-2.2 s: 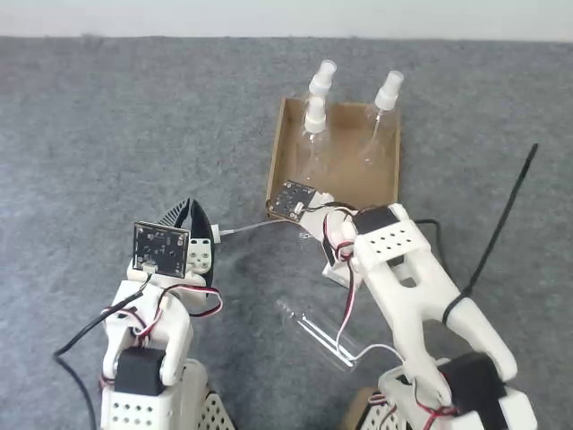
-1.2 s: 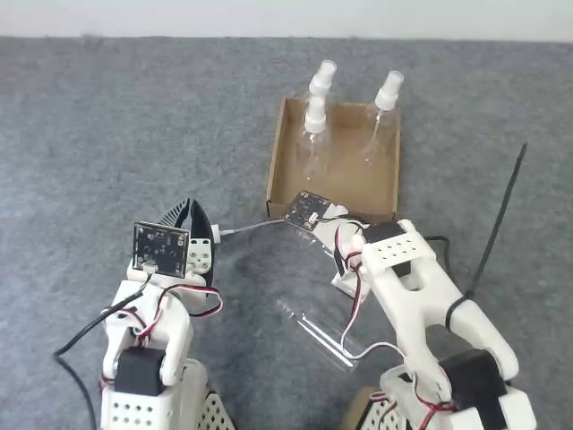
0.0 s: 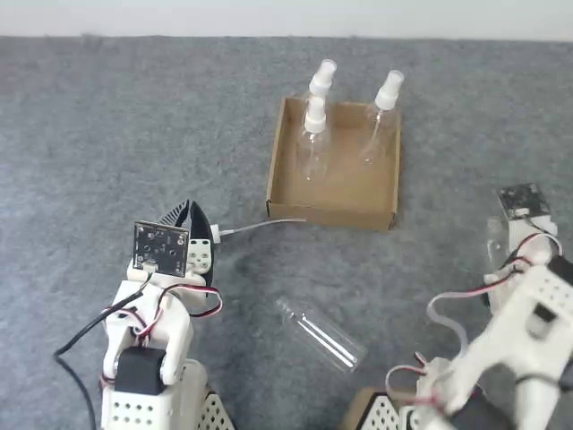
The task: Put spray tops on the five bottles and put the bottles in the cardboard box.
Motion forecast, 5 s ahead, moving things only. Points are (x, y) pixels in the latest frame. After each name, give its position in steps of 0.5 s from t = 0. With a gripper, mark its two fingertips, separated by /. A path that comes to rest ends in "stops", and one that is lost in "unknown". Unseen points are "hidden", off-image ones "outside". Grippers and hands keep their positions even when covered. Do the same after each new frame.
left gripper: (188, 201)/(193, 201) (189, 201)/(193, 201) (173, 202)/(196, 202) (164, 205)/(205, 204) (176, 218)/(223, 217) (179, 228)/(219, 240) (157, 221)/(192, 248) (111, 204)/(143, 230) (91, 208)/(126, 221) (139, 206)/(177, 211) (143, 231)/(179, 236)
right gripper: (492, 280)/(526, 273) (489, 288)/(527, 277) (487, 288)/(526, 276) stops

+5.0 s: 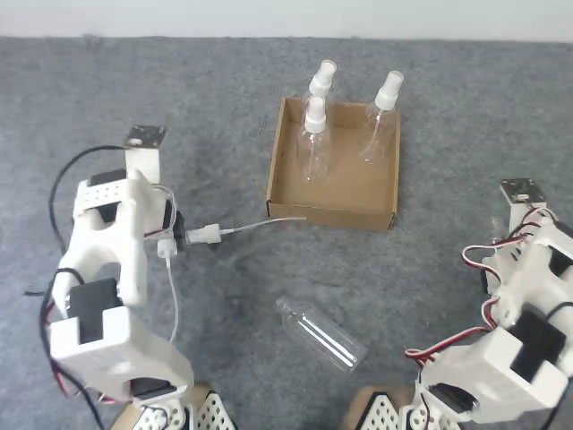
clear plastic bottle: (506, 257) (506, 257) (505, 257) (502, 258) (504, 249) (505, 220) hidden hidden hidden hidden hidden
white spray top with tube: (169, 270) (151, 270) (164, 246) (186, 256) (192, 266) (192, 268) (192, 268) (192, 268) (192, 268) (192, 269) (161, 210)
left gripper: (143, 231)/(179, 236) (151, 230)/(167, 233) (161, 198)/(178, 200) (180, 210)/(197, 212) (188, 220)/(205, 223) (189, 221)/(206, 224) (189, 221)/(206, 224) (189, 222)/(206, 225) (189, 222)/(207, 225) (190, 223)/(207, 226) (149, 165)/(174, 163)
right gripper: (484, 286)/(523, 273) (484, 286)/(523, 273) (483, 285)/(522, 273) (480, 285)/(519, 274) (485, 272)/(523, 264) (483, 243)/(521, 234) (476, 251)/(512, 244) (442, 237)/(476, 225) (407, 223)/(441, 207) (372, 210)/(405, 189) (303, 239)/(333, 217)

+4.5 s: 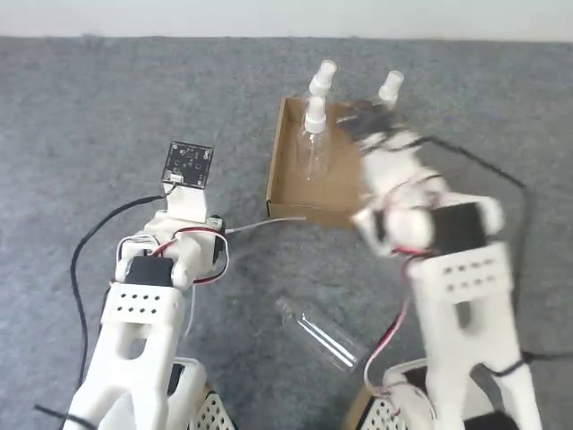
white spray top with tube: (192, 269) (161, 210) (129, 151) (148, 142) (180, 147) (205, 150) (200, 150) (197, 147) (209, 164) (216, 186) (218, 202)
left gripper: (190, 223)/(207, 226) (149, 165)/(174, 163) (108, 107)/(141, 100) (126, 99)/(159, 93) (158, 104)/(191, 99) (183, 107)/(214, 104) (176, 107)/(207, 102) (172, 105)/(205, 100) (188, 124)/(217, 120) (196, 150)/(223, 147) (192, 166)/(219, 162)
right gripper: (372, 210)/(405, 189) (303, 239)/(333, 217) (233, 268)/(261, 244) (222, 276)/(249, 251) (225, 278)/(253, 252) (227, 279)/(256, 254) (227, 279)/(256, 254) (227, 279)/(256, 254) (227, 279)/(256, 254) (225, 275)/(255, 250) (226, 274)/(256, 249)

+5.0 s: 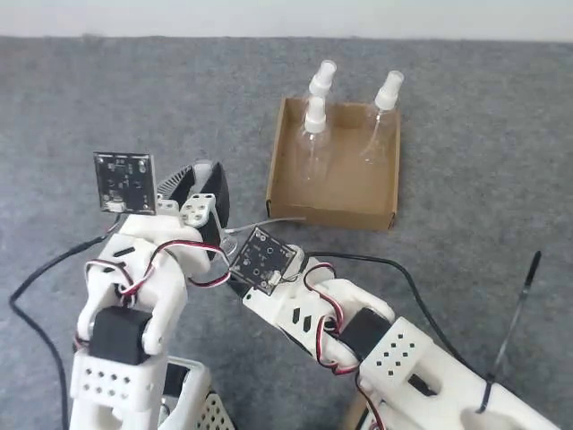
clear plastic bottle: (253, 274) (255, 270) (258, 263) (263, 253) (264, 249) (264, 247) (269, 244) (278, 239) (286, 234) (287, 213) (288, 193)
white spray top with tube: (218, 202) (219, 202) (225, 202) (238, 202) (243, 204) (244, 205) (251, 201) (262, 195) (273, 188) (272, 167) (271, 146)
left gripper: (192, 166)/(219, 162) (193, 166)/(220, 162) (201, 166)/(227, 163) (217, 168)/(244, 167) (206, 154)/(236, 154) (198, 142)/(227, 144) (193, 146)/(221, 148) (189, 159)/(216, 161) (184, 173)/(211, 174) (206, 183)/(240, 194) (227, 193)/(268, 214)
right gripper: (226, 274)/(256, 249) (225, 267)/(257, 241) (226, 258)/(258, 229) (228, 245)/(261, 213) (227, 240)/(266, 211) (227, 237)/(268, 210) (233, 232)/(275, 207) (243, 225)/(286, 202) (253, 219)/(298, 197) (254, 200)/(299, 179) (254, 182)/(300, 161)

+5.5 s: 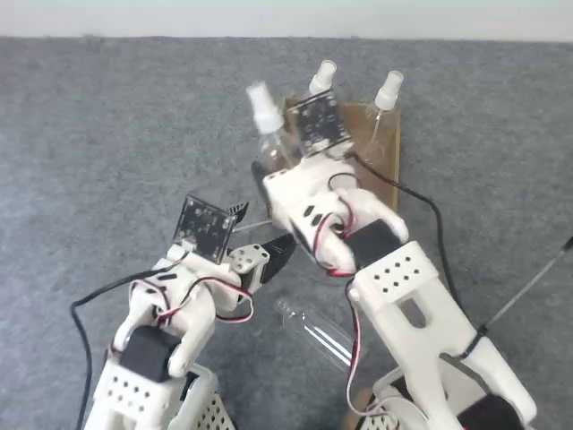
clear plastic bottle: (288, 172) (296, 200) (327, 182) (326, 157) (326, 163) (335, 171) (319, 177) (310, 181) (308, 181) (306, 183) (305, 185)
white spray top with tube: (270, 125) (283, 155) (323, 137) (324, 113) (325, 124) (334, 132) (315, 140) (305, 144) (305, 145) (303, 148) (303, 150)
left gripper: (248, 202)/(296, 235) (252, 204)/(300, 237) (250, 204)/(300, 229) (209, 187)/(224, 192) (200, 184)/(206, 185) stops
right gripper: (254, 163)/(301, 143) (261, 184)/(313, 164) (293, 163)/(349, 146) (299, 136)/(347, 125) (303, 145)/(348, 135) (311, 155)/(355, 145) (296, 161)/(338, 149) (285, 165)/(328, 152) (284, 165)/(327, 154) (282, 167)/(324, 156) (282, 171)/(323, 159)

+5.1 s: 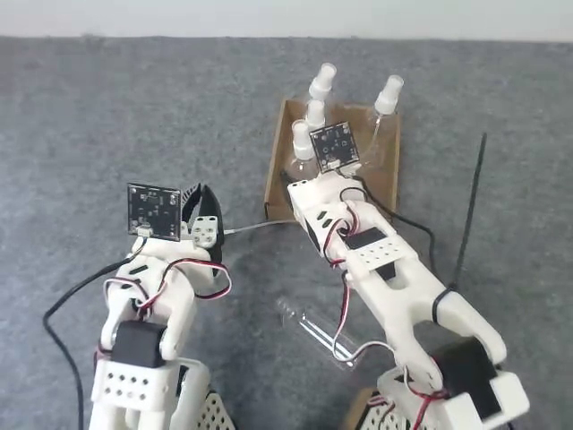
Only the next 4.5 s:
clear plastic bottle: (304, 185) (313, 184) (341, 174) (362, 168) (367, 171) (371, 174) (371, 174) (376, 172) stops
white spray top with tube: (303, 150) (311, 149) (342, 137) (365, 130) (371, 135) (375, 138) (376, 138) (383, 136) stops
right gripper: (282, 171)/(323, 159) (290, 170)/(331, 159) (317, 158)/(361, 150) (339, 148)/(384, 144) (347, 153)/(389, 149) (352, 155)/(394, 152) (353, 155)/(395, 152) (359, 153)/(401, 152) stops

